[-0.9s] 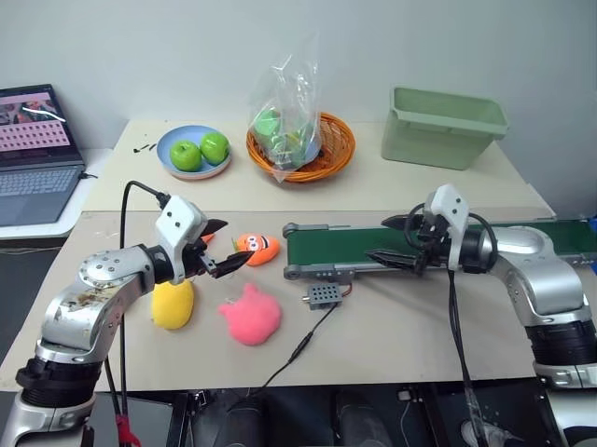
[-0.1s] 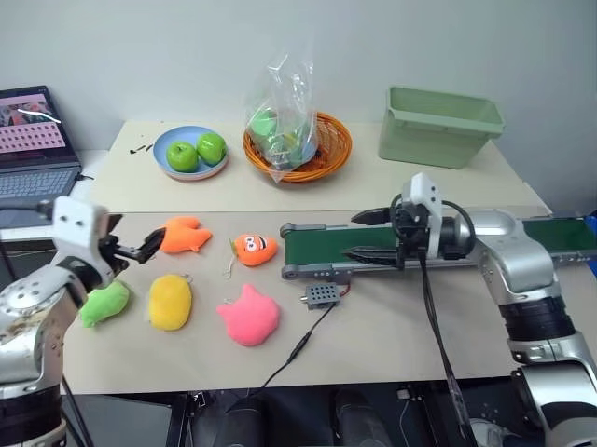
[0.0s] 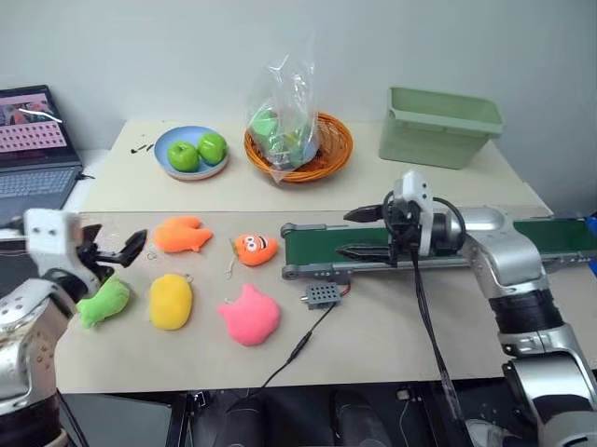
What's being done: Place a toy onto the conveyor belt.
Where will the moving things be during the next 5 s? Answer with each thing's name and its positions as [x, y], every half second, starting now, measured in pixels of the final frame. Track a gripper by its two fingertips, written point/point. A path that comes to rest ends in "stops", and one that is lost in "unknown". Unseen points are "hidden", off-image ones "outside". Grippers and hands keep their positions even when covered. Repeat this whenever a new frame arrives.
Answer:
green plush toy: [99, 296] [99, 296] [99, 296] [100, 294] [101, 285] [149, 192] [288, 195] [325, 229] [331, 239] [375, 243] [427, 243]
left gripper: [102, 224]/[146, 230] [42, 291]/[51, 290] [82, 291]/[85, 310] [100, 283]/[101, 308] [98, 291]/[100, 296] [145, 201]/[148, 206] [280, 198]/[278, 203] [315, 226]/[312, 230] [316, 232]/[309, 240] [296, 215]/[297, 243] [262, 200]/[280, 233]
right gripper: [343, 217]/[335, 250] [330, 219]/[327, 253] [336, 215]/[329, 249] [343, 215]/[334, 249] [349, 213]/[342, 247] [358, 208]/[349, 243] [375, 211]/[363, 244] [387, 211]/[372, 245] [392, 207]/[376, 240] [386, 199]/[370, 232] [377, 191]/[363, 225]

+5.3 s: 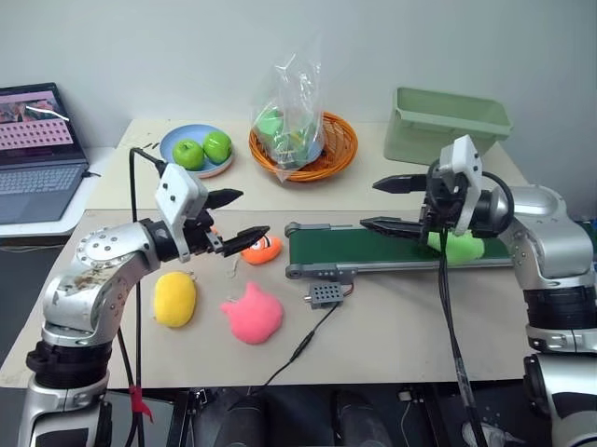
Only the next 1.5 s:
green plush toy: [455, 242] [493, 239] hidden [580, 234]

